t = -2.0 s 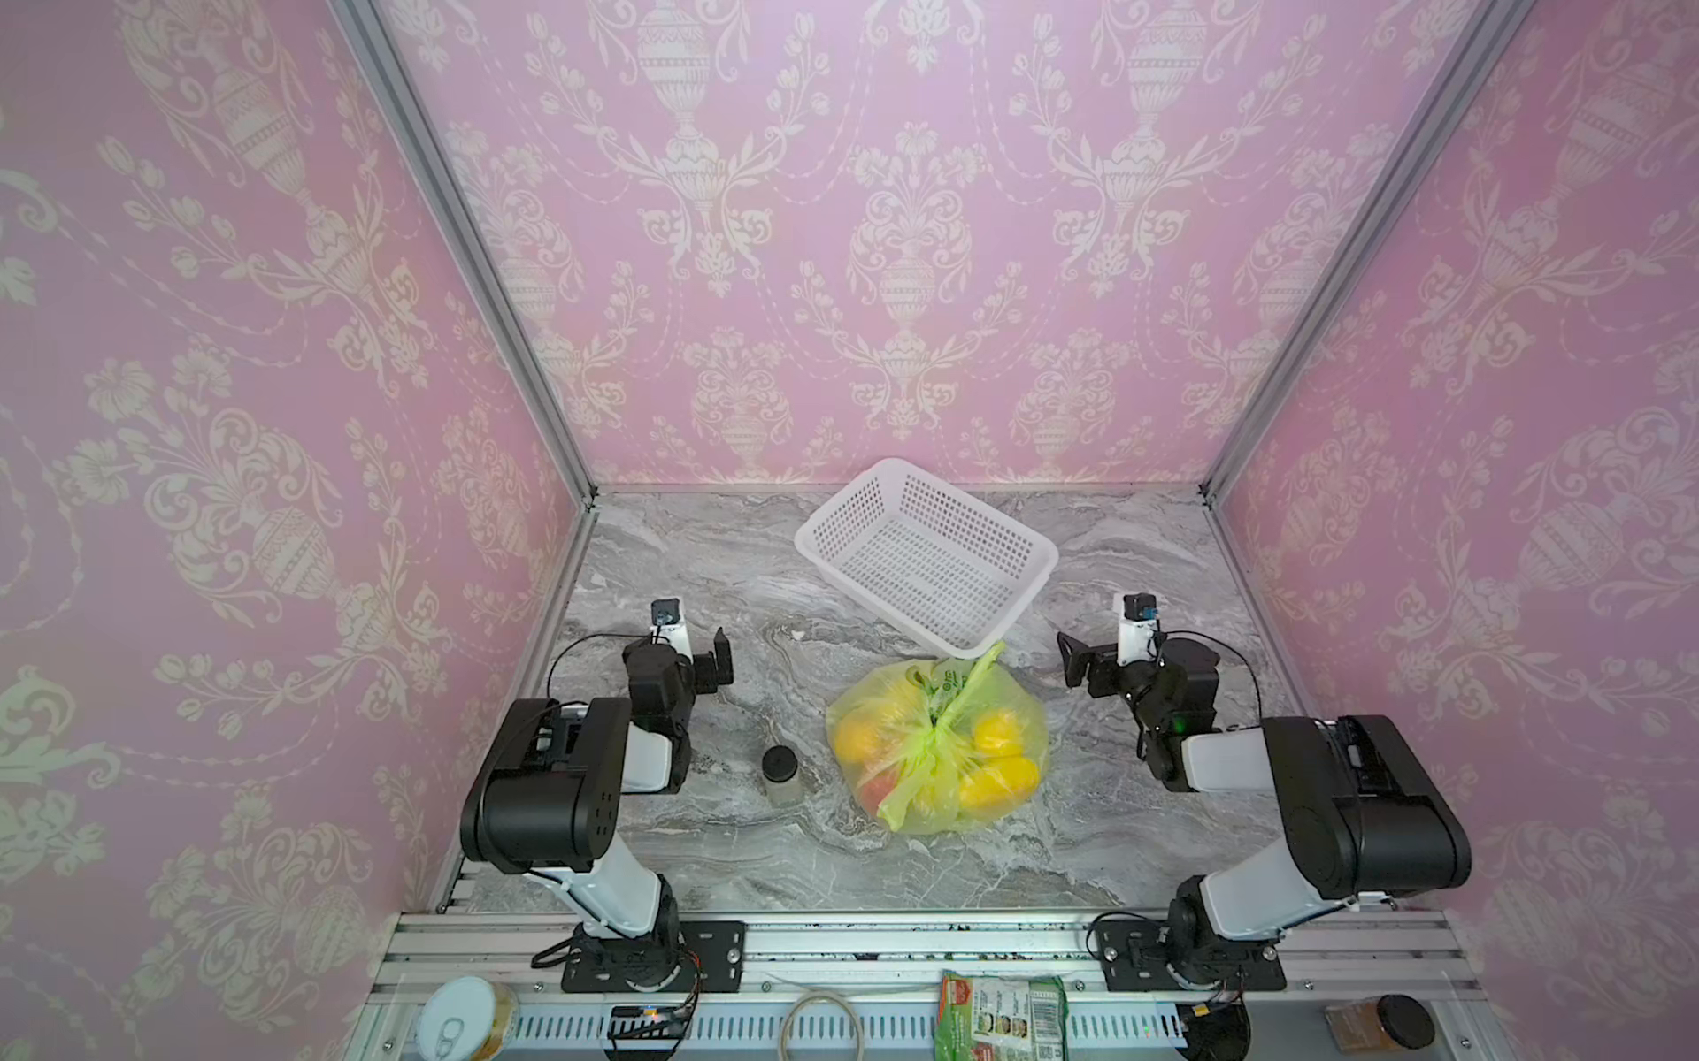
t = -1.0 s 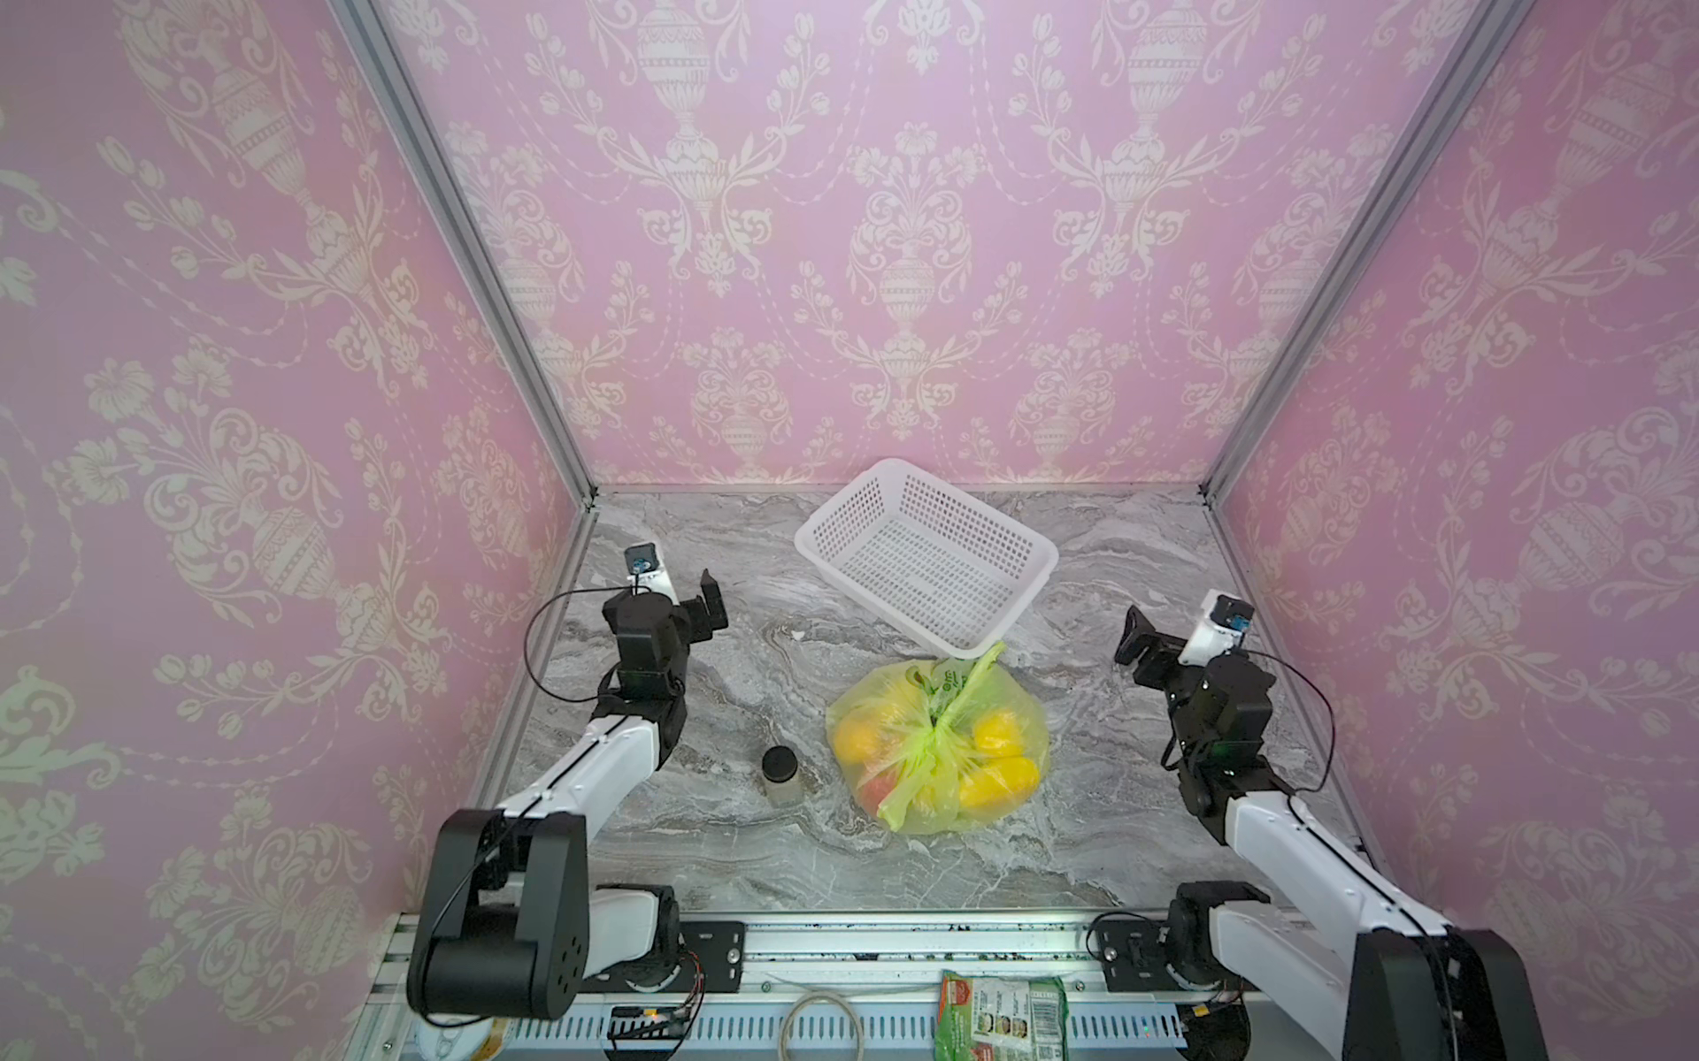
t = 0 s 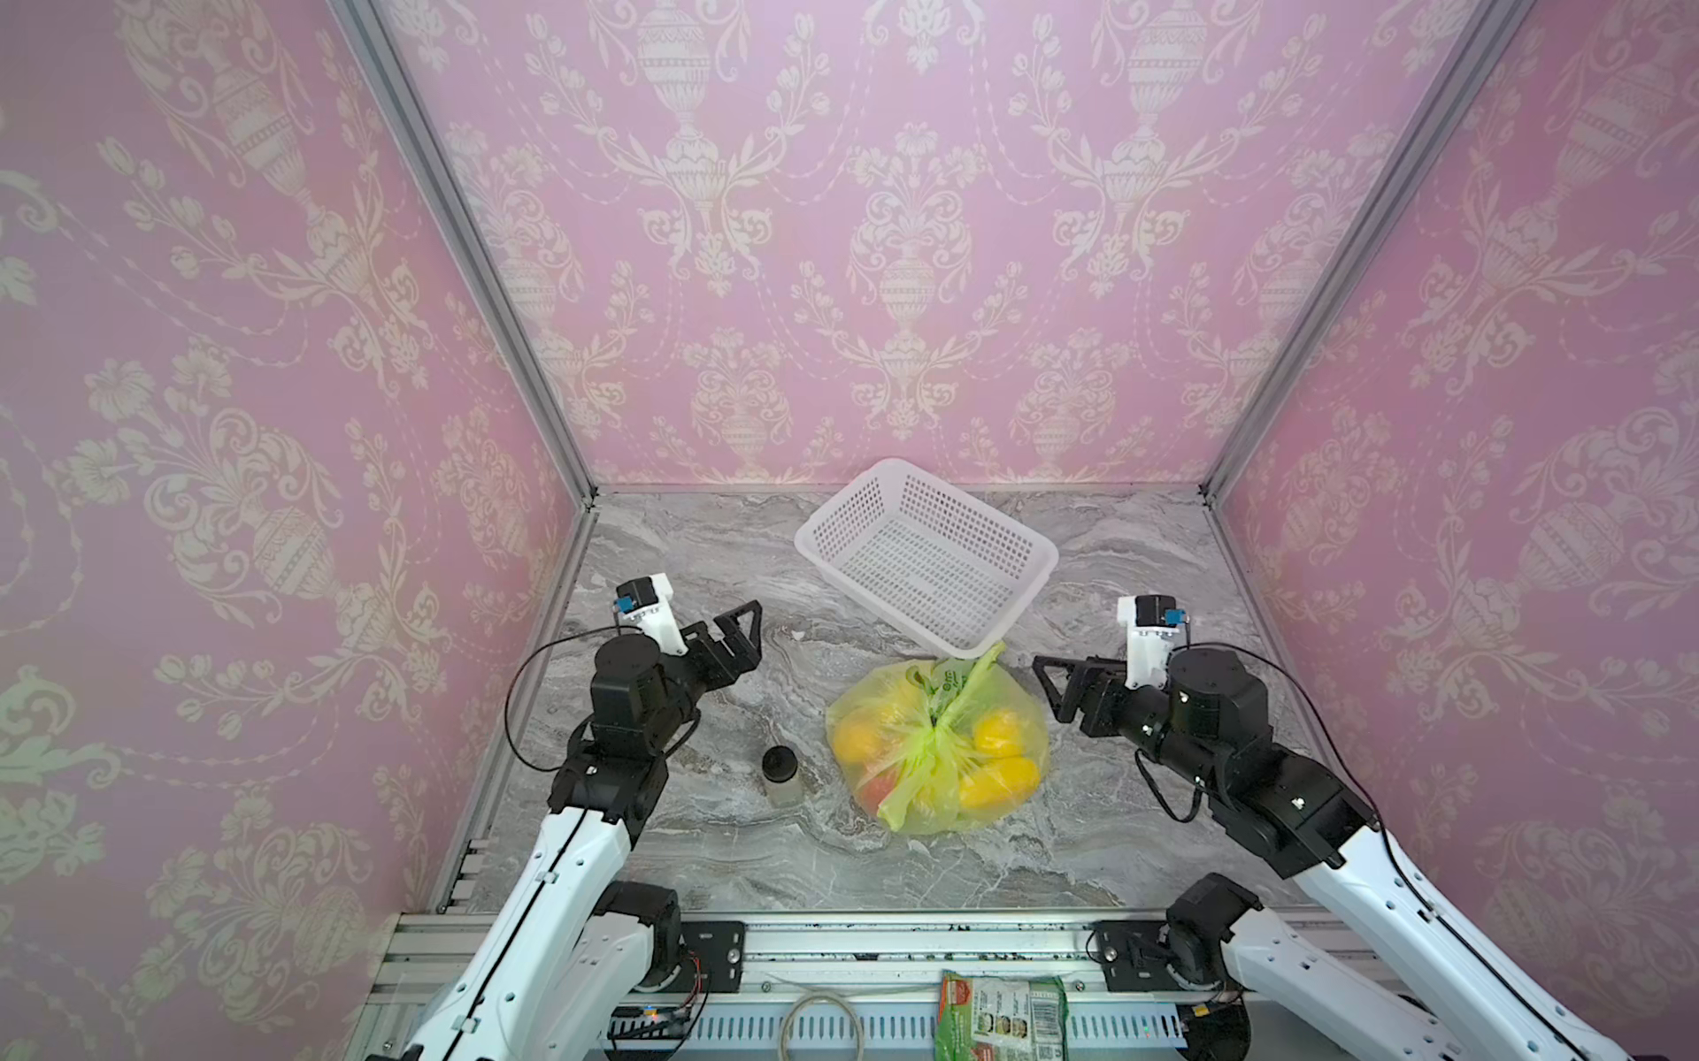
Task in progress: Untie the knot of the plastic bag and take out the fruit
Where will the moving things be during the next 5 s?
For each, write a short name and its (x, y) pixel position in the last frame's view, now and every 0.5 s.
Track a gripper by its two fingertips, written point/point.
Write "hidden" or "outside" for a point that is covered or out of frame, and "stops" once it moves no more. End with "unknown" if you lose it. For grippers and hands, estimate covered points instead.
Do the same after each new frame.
robot's left gripper: (703, 626)/(756, 606) (772, 631)/(818, 633) (845, 679)/(884, 696) (872, 685)/(916, 715) (893, 706)/(899, 711) (892, 697)/(893, 697) (854, 676)/(855, 677) (817, 664)/(818, 665) (811, 675)/(812, 675) (810, 676)/(811, 676) (757, 650)/(816, 655)
robot's right gripper: (1038, 657)/(1086, 658) (1017, 707)/(1063, 701) (976, 734)/(1024, 723) (968, 716)/(1026, 703) (977, 714)/(1008, 707) (1011, 700)/(1012, 700) (1083, 705)/(1084, 705) (1098, 710)/(1099, 710) (1103, 716)/(1104, 716) (1104, 721)/(1107, 722) (1072, 699)/(1121, 709)

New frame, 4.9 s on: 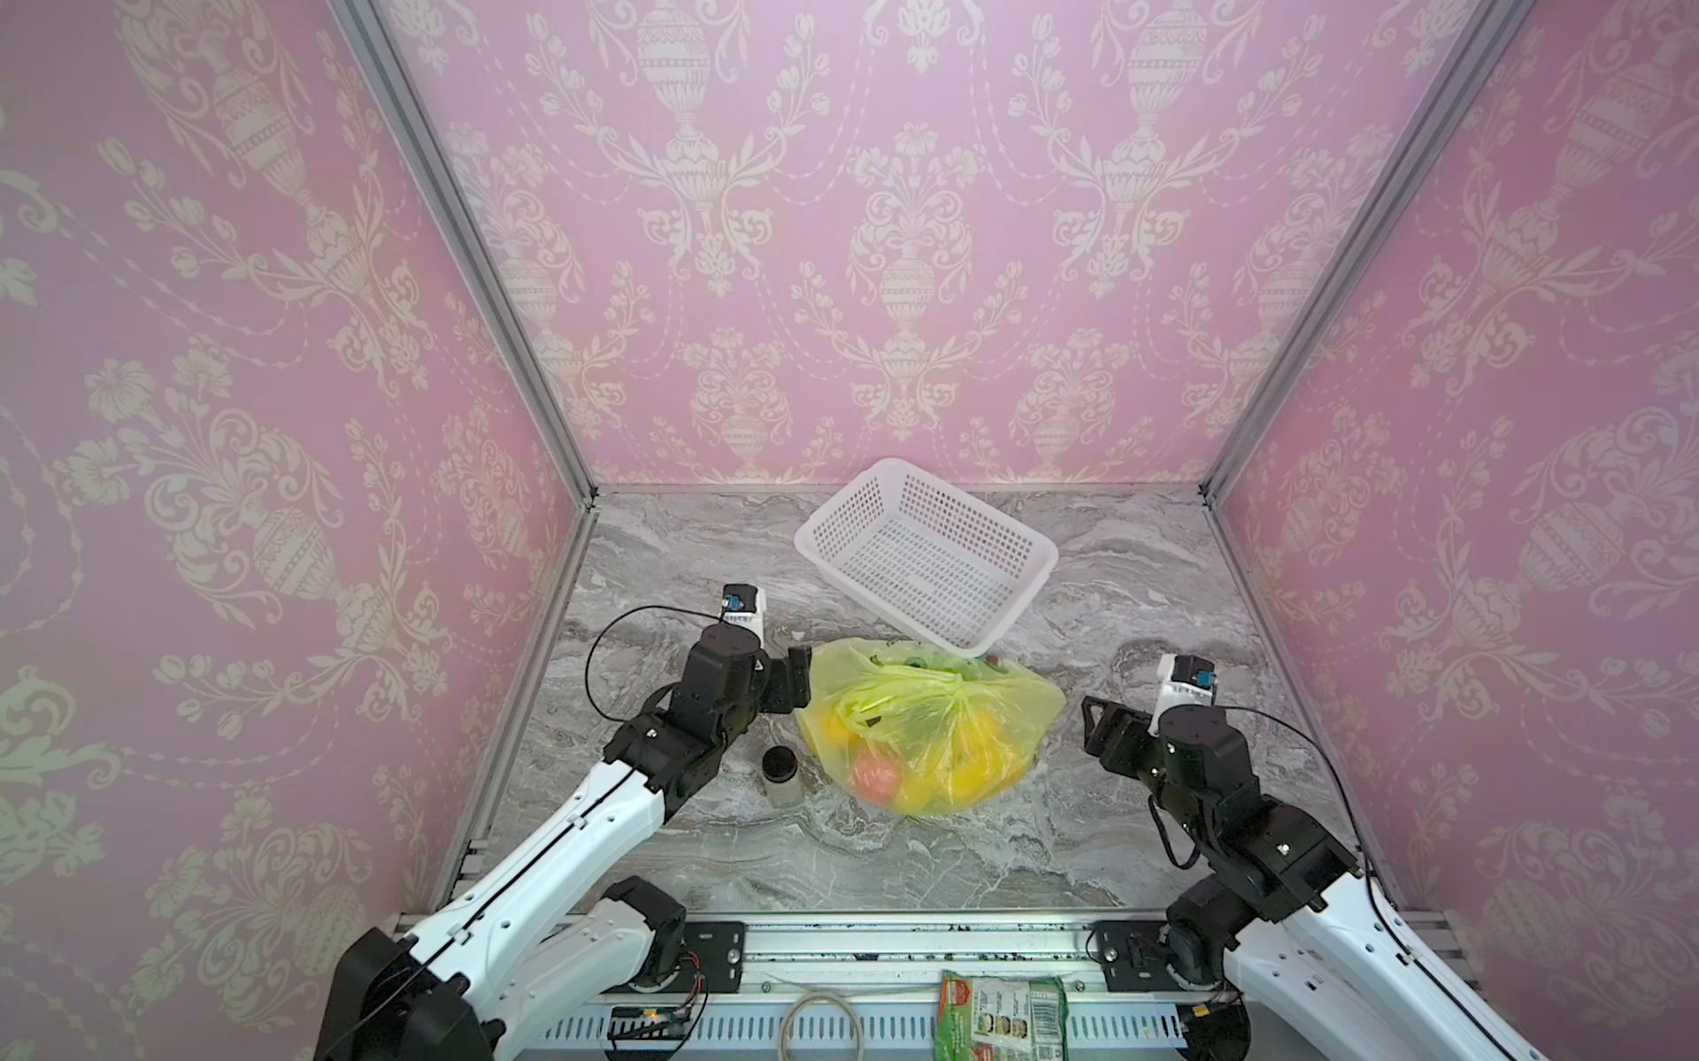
robot's left gripper: (752, 651)/(809, 652) (809, 668)/(868, 695) (831, 670)/(894, 710) (840, 663)/(902, 702) (829, 625)/(898, 656) (824, 623)/(893, 653) (809, 624)/(881, 653) (825, 647)/(892, 683) (862, 660)/(922, 702) (906, 610)/(912, 613) (893, 613)/(894, 614)
robot's right gripper: (1085, 702)/(1133, 716) (961, 698)/(1019, 683) (968, 690)/(969, 689) (972, 701)/(972, 700) (1004, 691)/(1013, 689) (916, 708)/(971, 677) (904, 693)/(943, 671) (982, 669)/(983, 669) (1020, 680)/(1021, 680) (1048, 682)/(1049, 682) (1024, 688)/(1079, 683)

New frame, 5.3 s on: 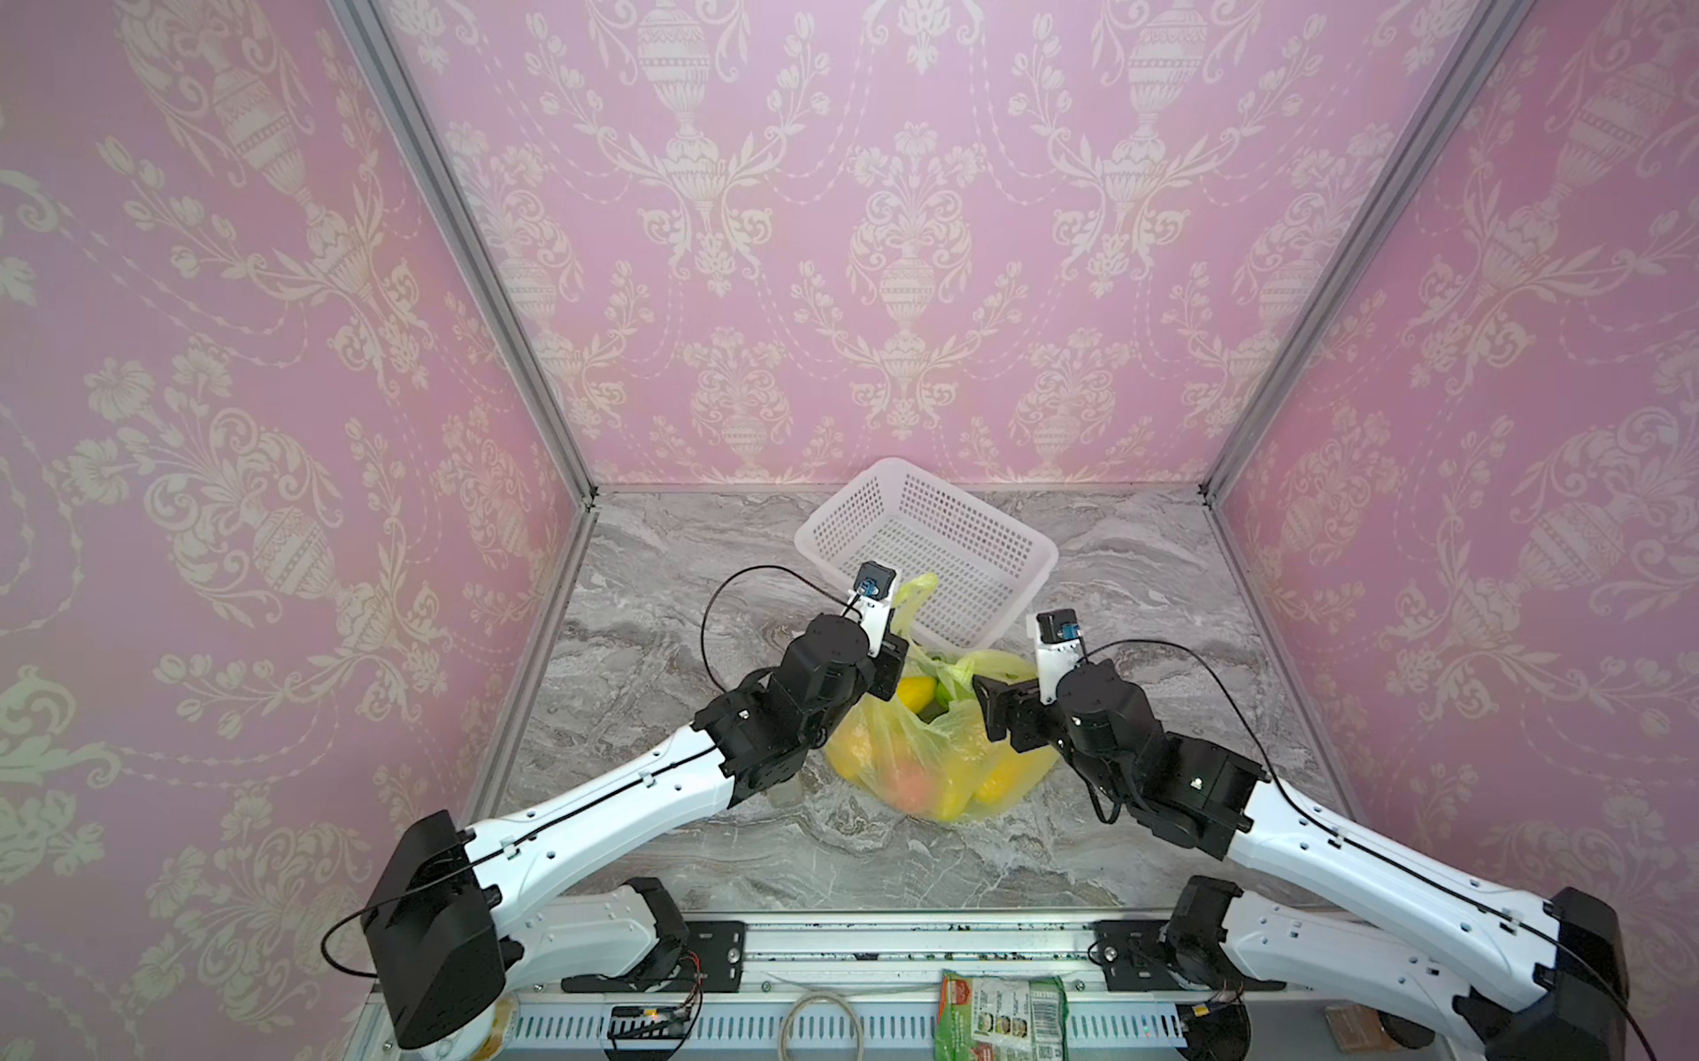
yellow plastic bag of fruit: (940, 727) (938, 704) (931, 680) (926, 693) (886, 701) (826, 706) (814, 690) (793, 645) (778, 615) (778, 629) (789, 645)
green apple: (942, 698) (936, 700) (921, 689) (913, 668) hidden (863, 671) hidden hidden hidden hidden hidden
robot's left gripper: (890, 611)/(891, 612) (876, 606)/(878, 606) (836, 484)/(838, 484) (817, 620)/(835, 622) (749, 505)/(833, 513) (790, 530)/(869, 551) (631, 526)/(720, 519) (630, 534)/(710, 521) (592, 517)/(677, 501) (639, 479)/(718, 472) (764, 442)/(820, 486)
robot's right gripper: (976, 679)/(1036, 663) (1048, 643)/(1049, 643) (1025, 564)/(1026, 564) (1053, 637)/(1054, 638) (1075, 657)/(1123, 669) (1007, 650)/(1068, 646) (795, 709)/(857, 651) (802, 557)/(803, 557) (748, 476)/(749, 476) (831, 550)/(832, 549) (923, 611)/(924, 611)

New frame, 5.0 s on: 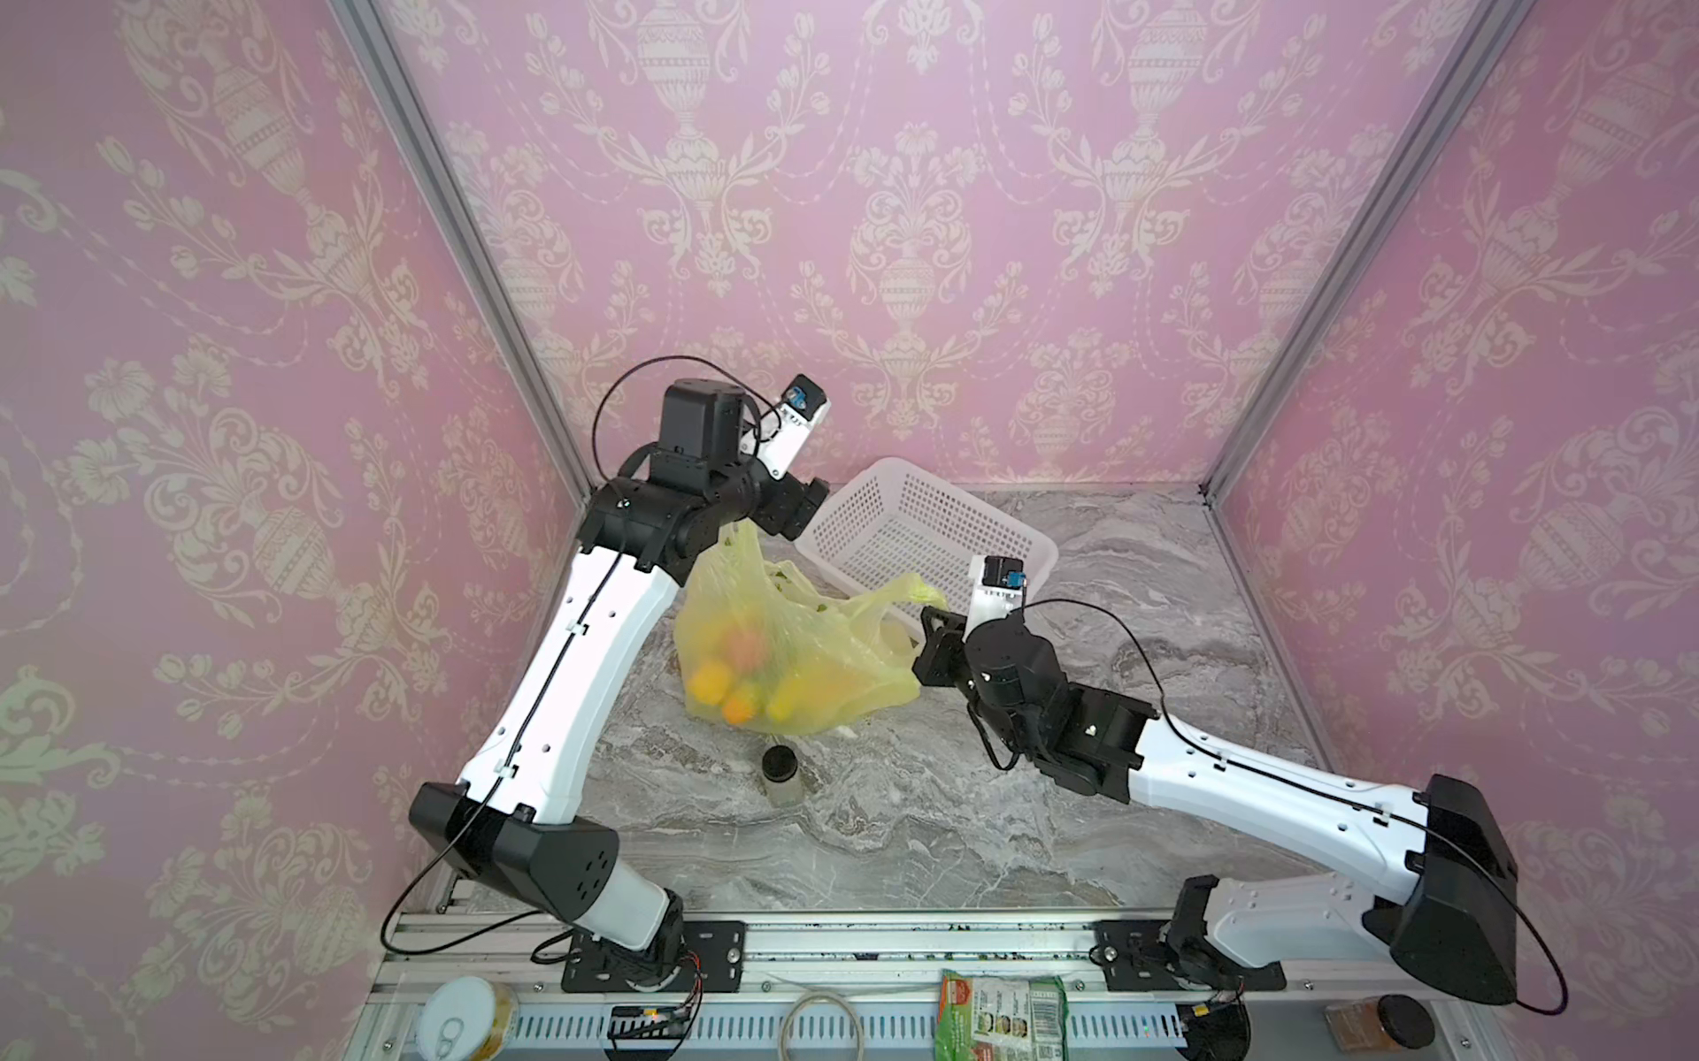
robot's left gripper: (765, 442)/(821, 487) (784, 512)/(814, 568) (769, 548)/(792, 613) (797, 543)/(810, 603) (820, 582)/(824, 638) (823, 671)/(823, 673) (819, 707)/(819, 709) (813, 687)/(816, 715) (842, 462)/(872, 514) (817, 507)/(837, 545) (802, 561)/(816, 611)
robot's right gripper: (923, 611)/(924, 611) (919, 622)/(920, 623) (911, 619)/(911, 619) (908, 623)/(909, 623) (924, 610)/(931, 611) (919, 599)/(961, 604) (887, 607)/(942, 600) (893, 629)/(894, 628) (887, 640)/(888, 639) stops

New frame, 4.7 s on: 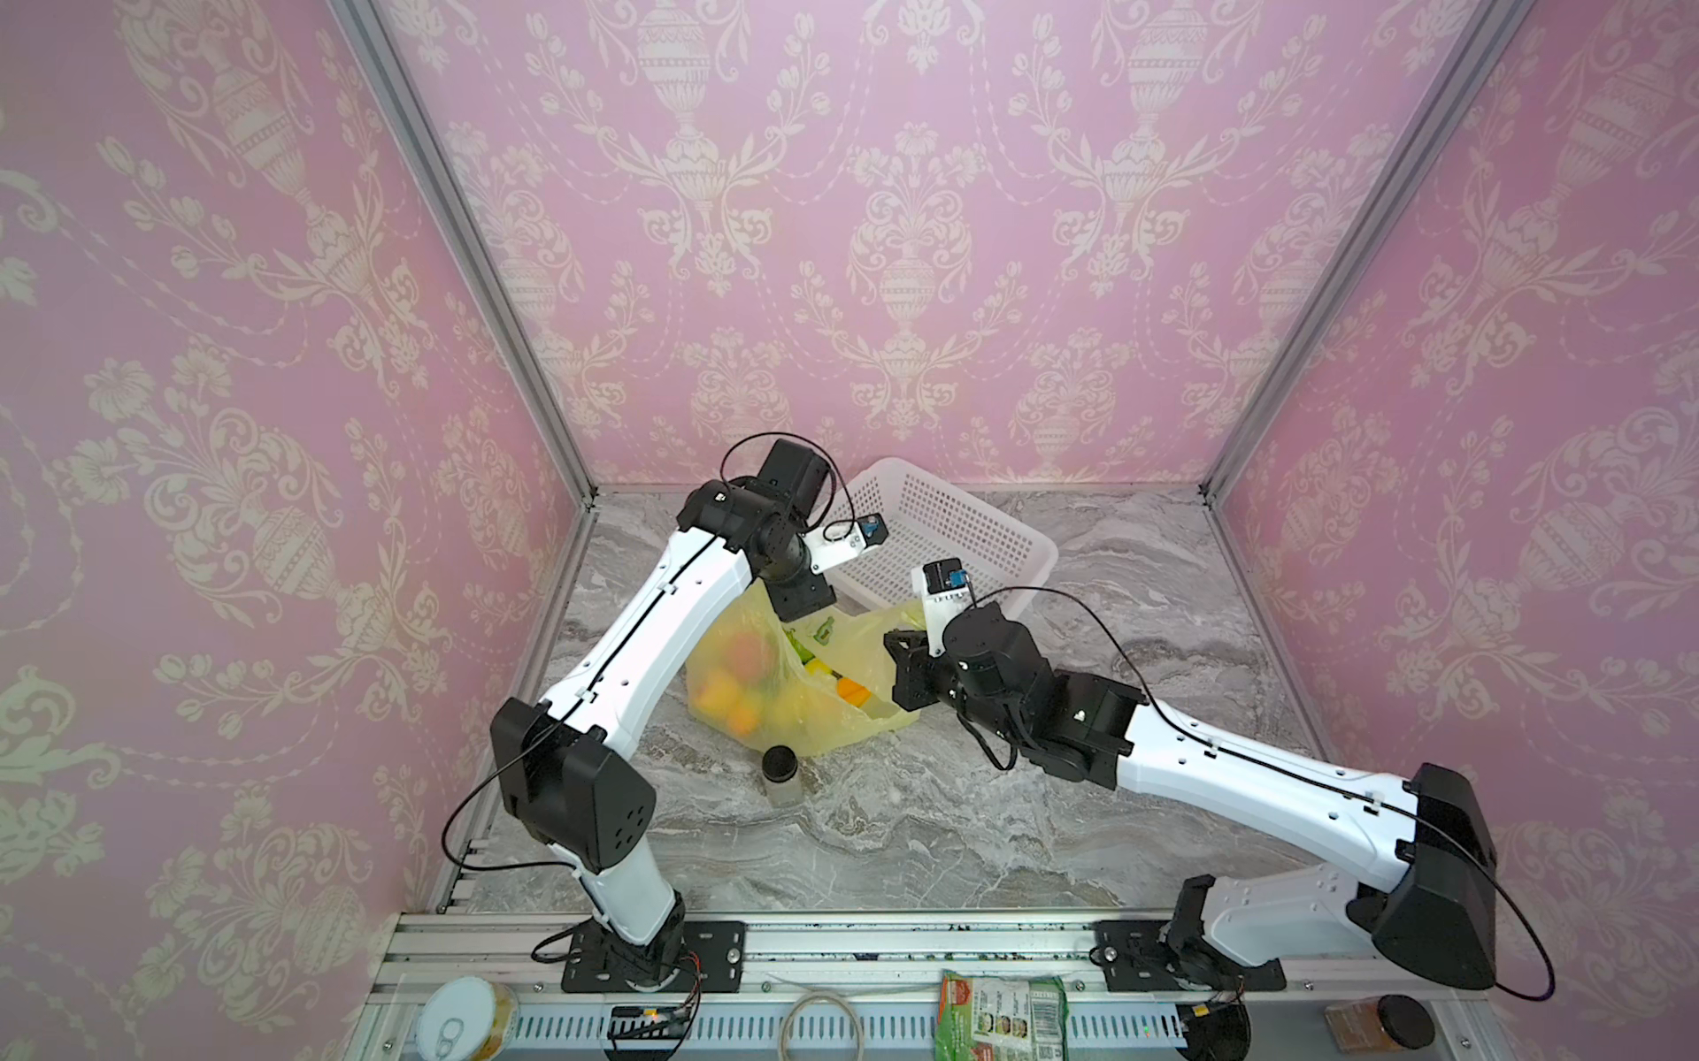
yellow plastic bag of fruit: (796, 671) (796, 671) (795, 667) (794, 666) (783, 630) (747, 586) (722, 602) (724, 634) (752, 662) (766, 670) (769, 671)
green apple: (794, 660) (794, 660) (794, 657) (794, 654) (786, 635) (778, 618) hidden (740, 652) (764, 659) (781, 667) (783, 668)
robot's left gripper: (799, 557)/(817, 603) (807, 556)/(818, 604) (801, 552)/(814, 605) (823, 592)/(826, 610) (783, 514)/(784, 515) (725, 427)/(726, 429) (741, 561)/(742, 562) (729, 578)/(730, 579) (744, 618)/(745, 619) (760, 622)/(761, 623) (758, 621)/(759, 622)
robot's right gripper: (885, 638)/(886, 638) (878, 642)/(879, 642) (875, 641)/(876, 641) (882, 636)/(883, 636) (873, 643)/(923, 628) (883, 635)/(943, 621) (842, 678)/(899, 644) (782, 668)/(840, 637) (861, 588)/(862, 588) (876, 643)/(928, 621) (839, 697)/(866, 677)

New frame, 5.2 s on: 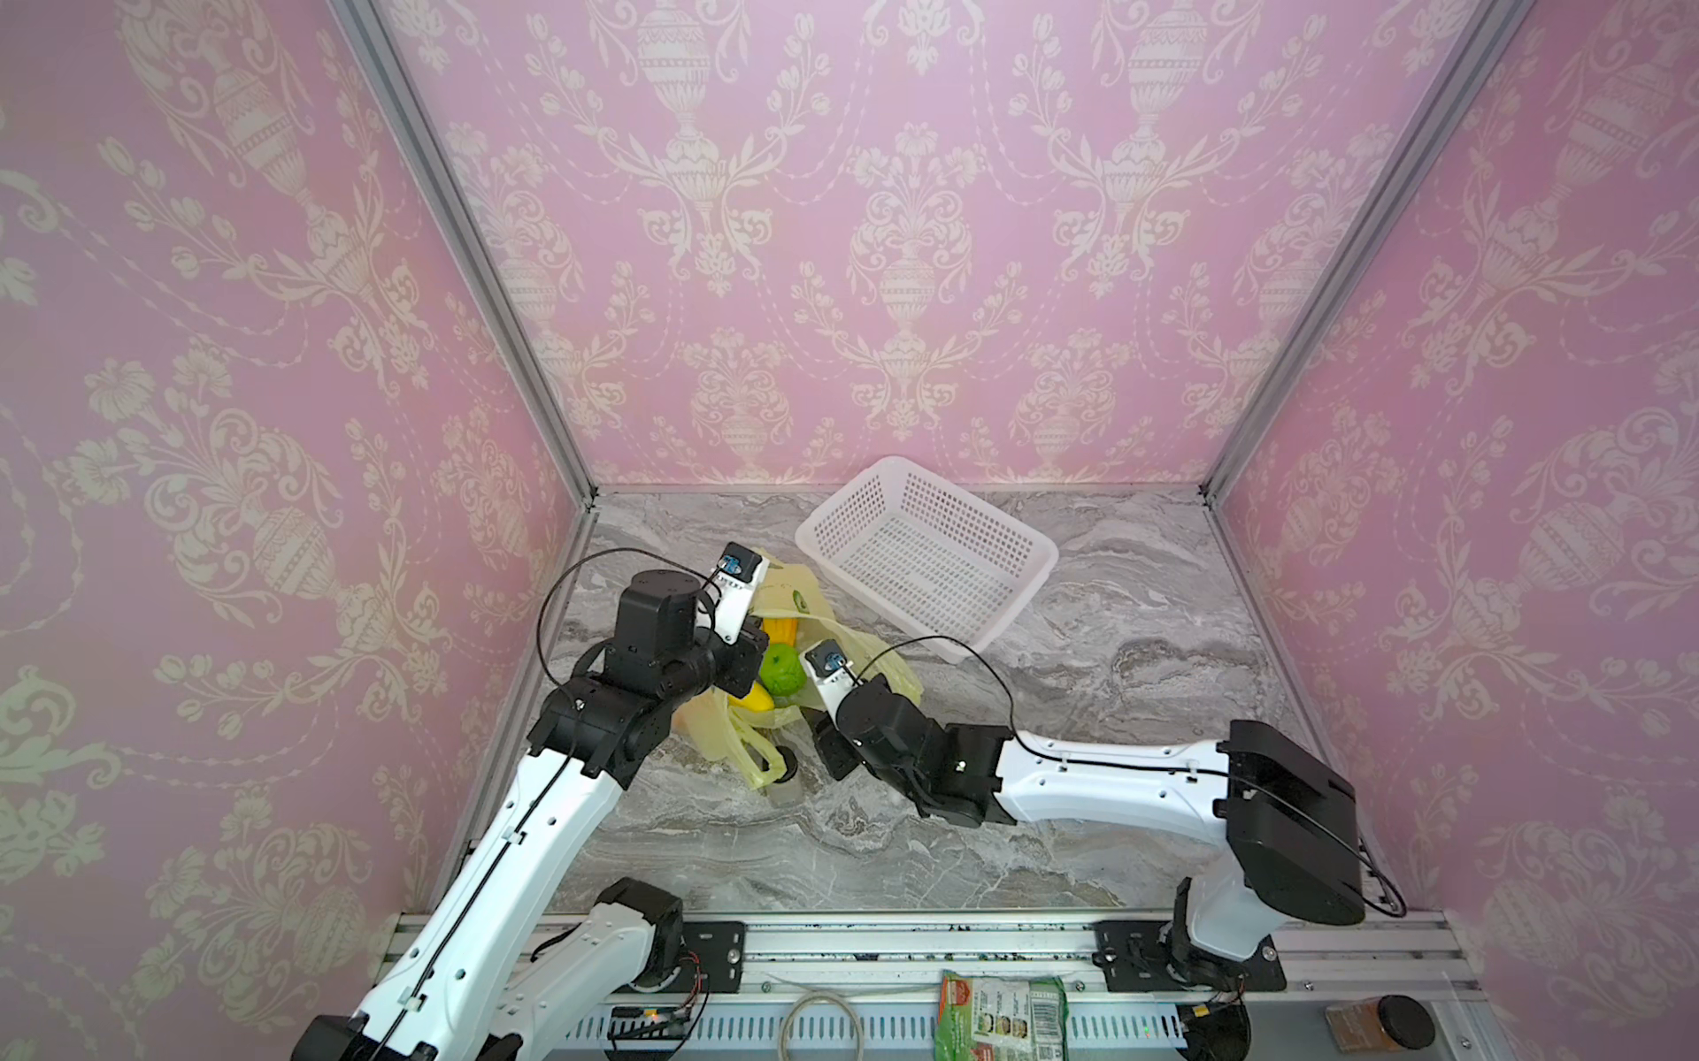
white plastic basket: (926, 557) (926, 557) (926, 557) (926, 557) (926, 557) (926, 557) (931, 552) (944, 568) (958, 586) stops
green apple: (783, 668) hidden hidden (807, 668) (926, 684) (977, 570) hidden hidden hidden hidden (990, 634)
robot's right gripper: (803, 709)/(827, 690) (757, 673)/(800, 649) (765, 672)/(793, 658) (793, 685)/(822, 668) (906, 688)/(936, 669) (960, 569)/(990, 569) (956, 586)/(984, 585) (992, 616)/(1022, 617) (964, 620)/(1008, 622) (964, 612)/(1004, 609) (853, 709)/(865, 691)

